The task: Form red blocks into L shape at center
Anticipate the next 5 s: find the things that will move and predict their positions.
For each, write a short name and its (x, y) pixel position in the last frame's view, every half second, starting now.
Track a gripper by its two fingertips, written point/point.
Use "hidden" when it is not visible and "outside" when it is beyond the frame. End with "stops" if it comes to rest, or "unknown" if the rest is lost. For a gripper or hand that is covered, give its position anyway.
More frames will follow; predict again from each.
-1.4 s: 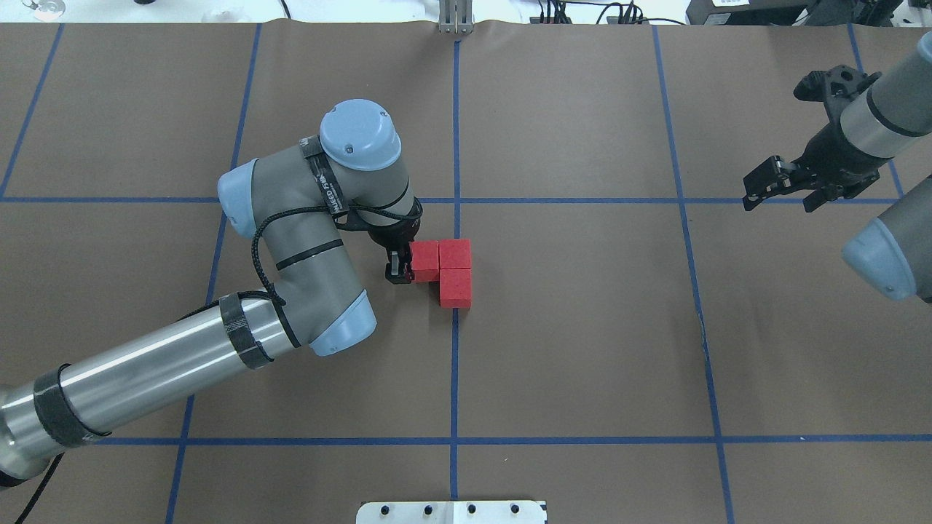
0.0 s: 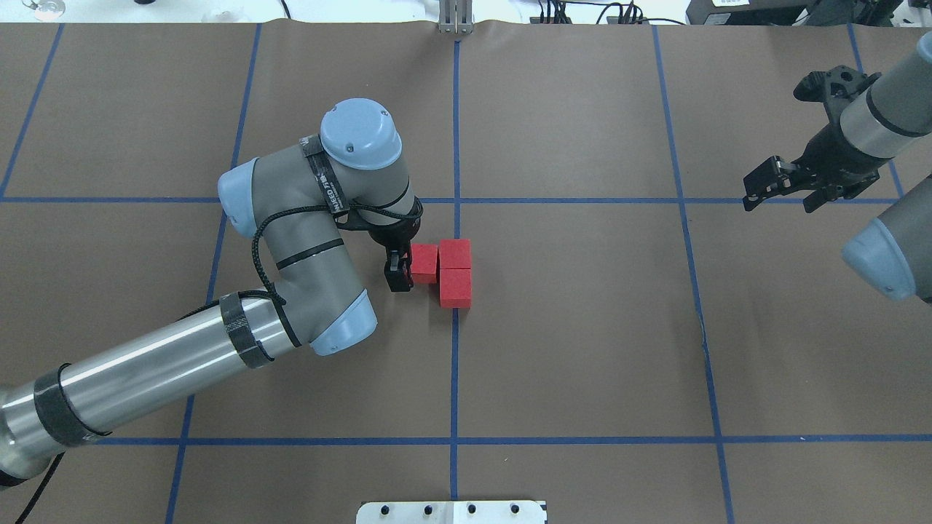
robot's left gripper: (408, 285)/(411, 237) (401, 284)/(404, 235) (397, 294)/(401, 246) (394, 307)/(399, 259) (397, 310)/(402, 262) (400, 318)/(405, 269) (390, 324)/(396, 275) (344, 341)/(358, 290) (244, 352)/(282, 300) (127, 309)/(181, 269) outside/(61, 234)
robot's right gripper: (748, 207)/(803, 208) (747, 206)/(803, 207) (747, 205)/(803, 206) (747, 206)/(803, 207) (747, 206)/(804, 207) (747, 207)/(803, 208) (747, 208)/(802, 209) (747, 207)/(803, 208) (750, 201)/(807, 202) (792, 172)/(850, 176) (887, 163)/outside

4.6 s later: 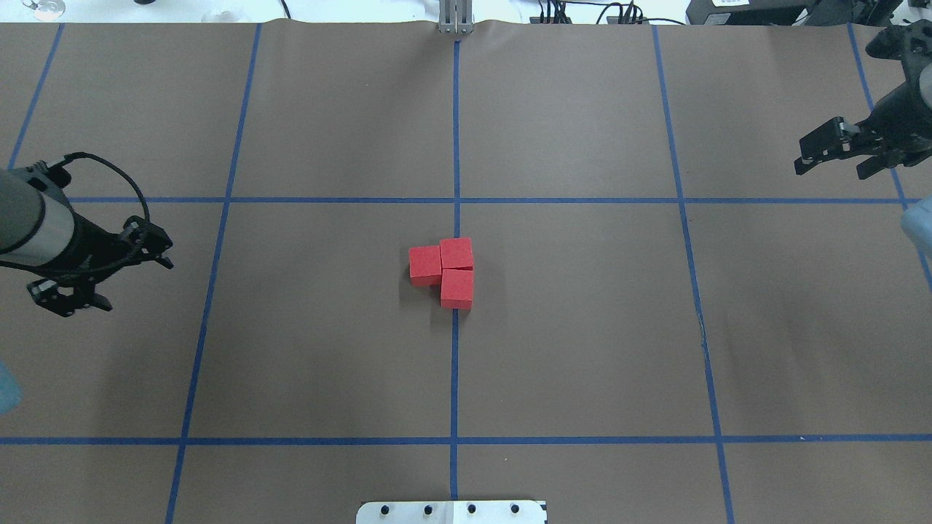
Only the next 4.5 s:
robot's left gripper: (111, 303)/(167, 266) outside/(48, 231) outside outside outside outside outside outside outside outside
robot's right gripper: (800, 170)/(858, 173) (903, 166)/outside outside outside outside outside outside outside outside outside

